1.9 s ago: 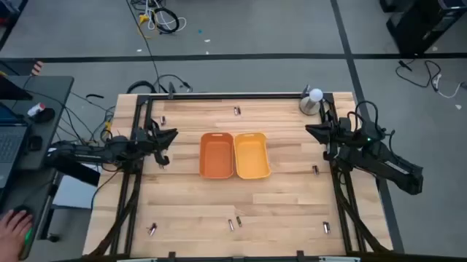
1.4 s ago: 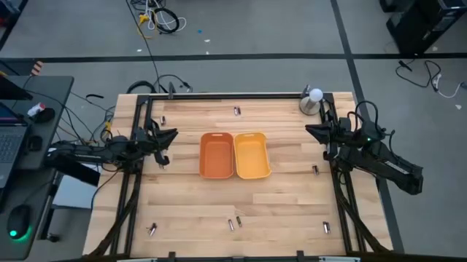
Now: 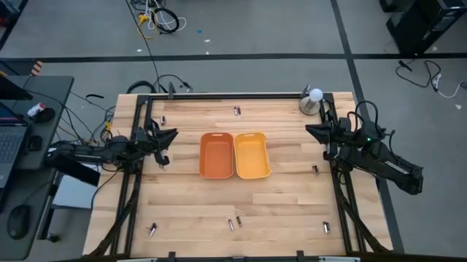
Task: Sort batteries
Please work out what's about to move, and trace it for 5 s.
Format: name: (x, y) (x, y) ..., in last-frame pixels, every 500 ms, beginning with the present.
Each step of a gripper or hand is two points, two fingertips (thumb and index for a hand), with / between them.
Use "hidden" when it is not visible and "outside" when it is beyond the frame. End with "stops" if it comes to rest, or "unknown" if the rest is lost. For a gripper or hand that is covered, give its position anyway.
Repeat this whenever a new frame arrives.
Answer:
hand on the right: outside outside outside outside outside outside (281, 259)/(284, 249) (278, 258)/(279, 246) (271, 254)/(272, 239) (267, 252)/(269, 236) (265, 248)/(266, 233)
robot's left gripper: (177, 131)/(178, 133) (176, 129)/(177, 131) (179, 130)/(180, 132) (179, 127)/(180, 129) (176, 121)/(178, 122) (177, 122)/(179, 124) (178, 124)/(180, 125) (178, 124)/(180, 125) (179, 125)/(180, 126) stops
robot's right gripper: (306, 128)/(306, 127) (319, 120)/(319, 118) (295, 127)/(295, 126) (290, 125)/(291, 125) (275, 115)/(278, 111) (249, 103)/(253, 97) (246, 108)/(250, 102) (245, 107)/(249, 101) (240, 108)/(244, 103) stops

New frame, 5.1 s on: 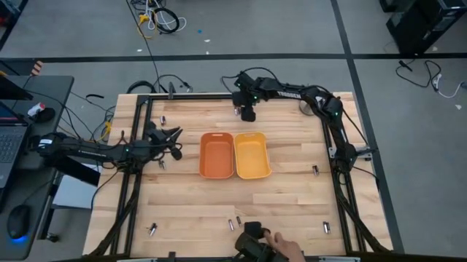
silver battery: (236, 111) hidden (236, 111) (236, 111) (236, 111) (236, 111) (236, 111) (236, 111) (225, 115) (221, 116) (221, 116)

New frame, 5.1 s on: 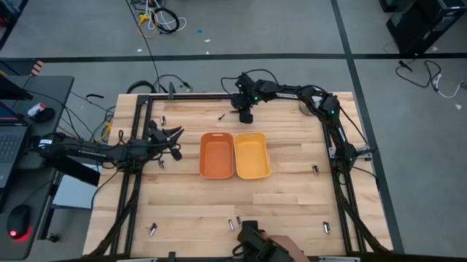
hand on the right: (261, 246)/(260, 231) (263, 248)/(263, 232) (262, 249)/(260, 234) (264, 247)/(263, 233) (269, 245)/(268, 230) (275, 245)/(274, 229) (283, 253)/(284, 234) stops
robot's left gripper: (182, 128)/(184, 130) (183, 128)/(184, 130) (183, 117)/(187, 120) (201, 100)/(204, 105) (217, 97)/(219, 101) (225, 98)/(226, 101) (225, 98)/(226, 101) (227, 102)/(228, 106) (233, 110)/(233, 114) (233, 112)/(232, 113) (232, 108)/(232, 108)
robot's right gripper: (236, 112)/(236, 107) (237, 104)/(238, 99) (237, 113)/(236, 108) (238, 110)/(238, 106) (237, 111)/(238, 106) (246, 110)/(246, 107) (254, 114)/(254, 113) stops

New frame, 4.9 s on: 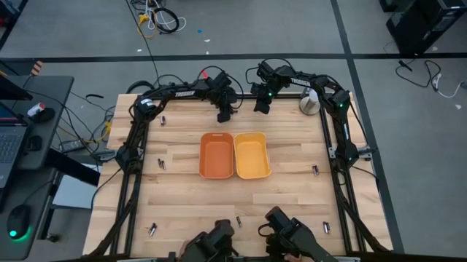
black battery: (233, 111) (225, 111) (215, 127) (215, 146) (215, 151) stops
robot's left gripper: (232, 111)/(232, 111) (223, 112)/(223, 112) (211, 128)/(211, 128) (211, 148)/(211, 149) (214, 142)/(215, 147) (187, 112)/(192, 116) (169, 114)/(175, 116) (161, 114)/(167, 114) (164, 118)/(170, 118) (164, 117)/(170, 117) (166, 122)/(169, 122)
robot's right gripper: (254, 112)/(254, 112) (250, 116)/(250, 116) (247, 121)/(247, 121) (243, 122)/(243, 122) (246, 120)/(246, 120) (243, 121)/(243, 121) stops

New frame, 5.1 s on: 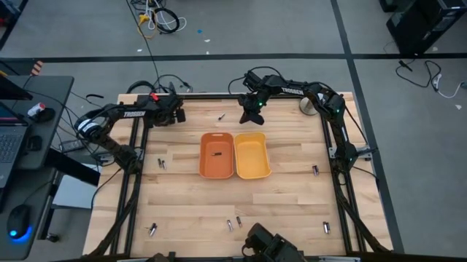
robot's left gripper: (166, 122)/(169, 122) (169, 121)/(169, 121) (184, 120)/(184, 120) (202, 136)/(202, 136) (207, 149)/(207, 150) (205, 146)/(208, 152) (208, 140)/(211, 147) (166, 152)/(173, 155) (159, 153)/(167, 155) (162, 158)/(168, 162) (161, 165)/(166, 171)
robot's right gripper: (240, 124)/(240, 124) (240, 123)/(240, 123) (241, 126)/(241, 126) (241, 130)/(241, 130) (245, 123)/(245, 123) (253, 117)/(253, 117) (250, 115)/(250, 115) (249, 117)/(249, 117) (251, 122)/(251, 122) stops

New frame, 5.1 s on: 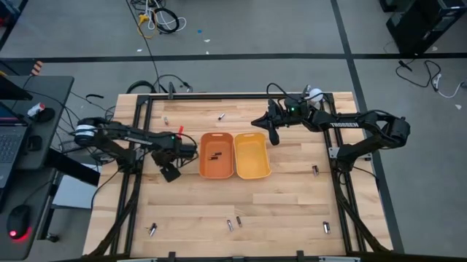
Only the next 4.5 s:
robot's left gripper: (160, 164)/(164, 171) (161, 154)/(165, 167) (157, 155)/(160, 169) (159, 156)/(162, 169) (159, 159)/(161, 166) (156, 156)/(158, 163) (165, 146)/(167, 153) (194, 139)/(197, 147) (211, 137)/(213, 146) (203, 136)/(209, 149)

